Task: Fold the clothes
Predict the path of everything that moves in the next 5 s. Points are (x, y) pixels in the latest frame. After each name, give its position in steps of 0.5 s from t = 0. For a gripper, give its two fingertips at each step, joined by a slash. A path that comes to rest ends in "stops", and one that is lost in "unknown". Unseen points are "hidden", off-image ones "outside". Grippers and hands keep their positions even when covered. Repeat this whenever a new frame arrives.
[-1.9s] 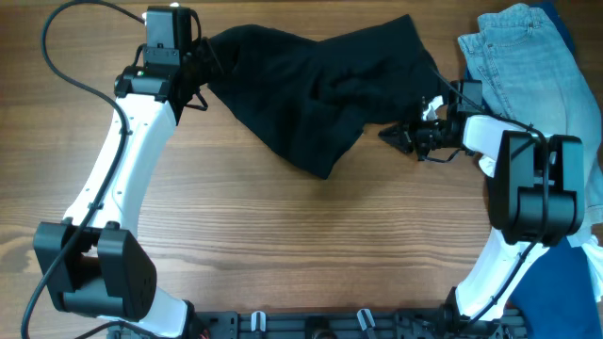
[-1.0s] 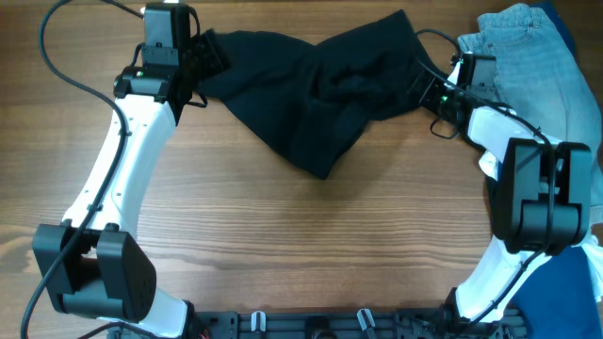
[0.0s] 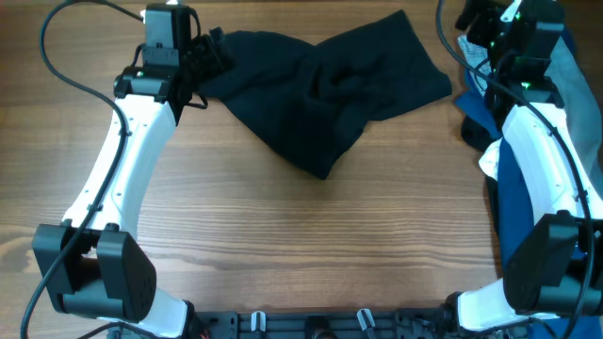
robot's left gripper: (180, 65)/(223, 46) (180, 66)/(223, 47) (180, 66)/(223, 47) (180, 66)/(223, 48) (180, 67)/(223, 48) (190, 78)/(232, 60) (190, 93)/(233, 75) (202, 85)/(203, 85) (181, 95)/(183, 94) (181, 102)/(184, 100) (183, 103)/(183, 103)
robot's right gripper: outside/(525, 11) outside/(547, 19) outside/(547, 19) outside/(547, 19) outside/(547, 19) outside/(547, 19) (443, 39)/(487, 50) (346, 114)/(383, 113) (302, 145)/(337, 138) (307, 171)/(328, 166) (301, 168)/(301, 168)

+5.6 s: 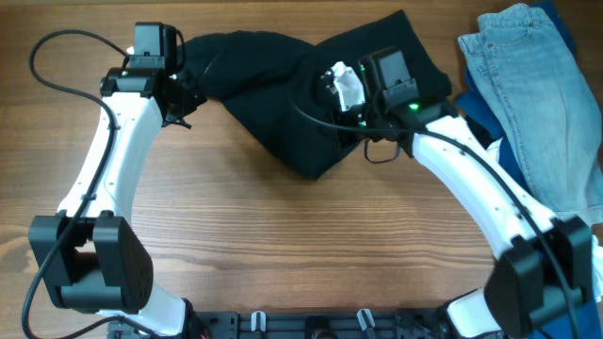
robot's left gripper: (183, 103)/(183, 103) (182, 96)/(201, 86) (181, 95)/(202, 84) (180, 95)/(204, 84) (180, 99)/(204, 87) (180, 103)/(205, 91) (181, 106)/(206, 94) (181, 109)/(206, 97) (186, 110)/(204, 102) (194, 106)/(196, 106) (189, 93)/(202, 87)
robot's right gripper: (318, 129)/(318, 128) (325, 142)/(345, 135) (293, 166)/(318, 165) (315, 159)/(343, 168) (304, 171)/(332, 180) (286, 163)/(309, 174) (290, 180)/(316, 197) (300, 137)/(316, 153) (318, 133)/(318, 133) (324, 86)/(325, 86) (346, 75)/(347, 75)

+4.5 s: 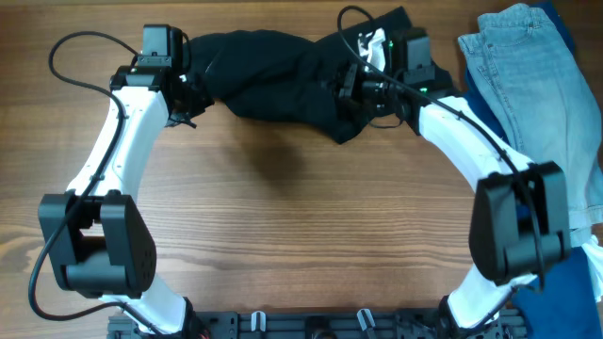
robot's left gripper: (195, 106)/(195, 106) (189, 93)/(202, 87) (186, 94)/(205, 85) (183, 99)/(208, 87) (183, 99)/(208, 88) (183, 105)/(207, 94) (184, 106)/(207, 96) (184, 108)/(207, 97) (184, 113)/(208, 102) stops
robot's right gripper: (325, 83)/(325, 84) (350, 72)/(350, 72) (337, 119)/(355, 122) (283, 174)/(314, 179) (294, 197)/(326, 198) (310, 198)/(345, 193) (340, 165)/(380, 147) (307, 151)/(344, 131) (294, 170)/(328, 147) (295, 181)/(325, 156) (312, 169)/(312, 169)

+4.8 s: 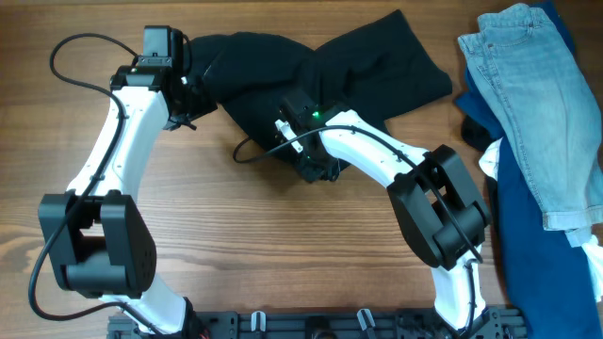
robot's left gripper: (184, 115)/(207, 104) (185, 114)/(207, 105) (183, 109)/(208, 98) (184, 98)/(207, 88) (185, 97)/(209, 86) (200, 126)/(223, 116) (165, 143)/(193, 117) (200, 152)/(227, 129) (216, 128)/(216, 128) (218, 87)/(218, 87) (178, 61)/(178, 61)
robot's right gripper: (312, 170)/(313, 169) (311, 163)/(311, 163) (326, 129)/(327, 129) (323, 130)/(324, 130) (350, 128)/(351, 128) (363, 131)/(364, 130) (358, 134)/(359, 133) (358, 139)/(359, 139) (356, 141)/(357, 141) (350, 128)/(351, 127) (420, 75)/(421, 75)

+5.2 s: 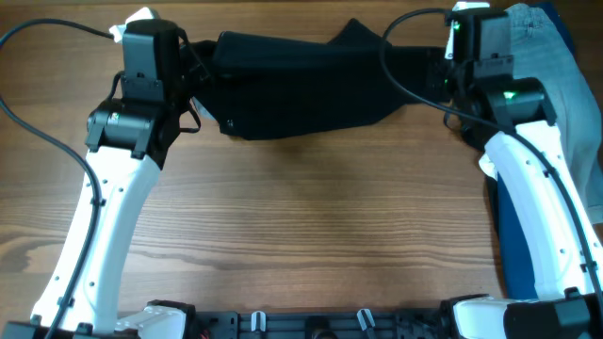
black shorts: (310, 83) (301, 68) (284, 57) (303, 52) (303, 57) (306, 50) (308, 53) (306, 68) (303, 83) (307, 96) (320, 105)
robot's left gripper: (184, 60)/(184, 60) (167, 37)/(167, 37) outside outside outside outside outside outside (133, 3)/(134, 3) (150, 18)/(150, 18) (143, 32)/(143, 32)
robot's right gripper: (448, 59)/(449, 59) (465, 12)/(466, 12) outside outside (526, 2)/(528, 1) outside outside outside (538, 55)/(540, 55) (580, 47)/(582, 47) (597, 46)/(599, 46)

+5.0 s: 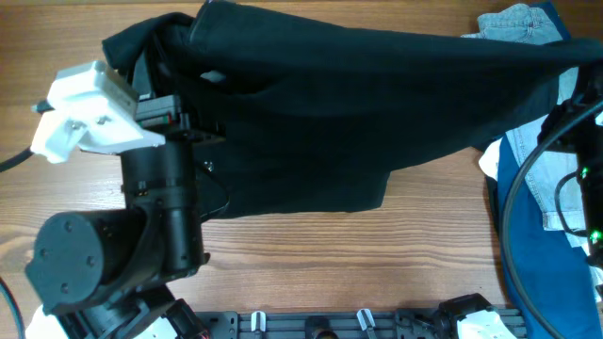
black shorts: (320, 105) (301, 102) (286, 96) (281, 95) (280, 91) (282, 85) (283, 89) (285, 93) (284, 91) (283, 85) (282, 81)
robot's left gripper: (143, 32)/(143, 32) (134, 33)/(134, 33) (136, 35)/(136, 35) (153, 35)/(153, 35) (166, 44)/(166, 44) (165, 10)/(165, 10) (180, 38)/(181, 38) (185, 47)/(185, 47) (184, 42)/(184, 42) (175, 8)/(175, 8) (175, 12)/(176, 11)
robot's right gripper: (597, 46)/(599, 46) (497, 44)/(498, 44) (452, 40)/(453, 40) (411, 29)/(412, 29) (397, 44)/(398, 44) outside (393, 3)/(393, 3) (389, 12)/(390, 12) (389, 17)/(390, 16) outside outside

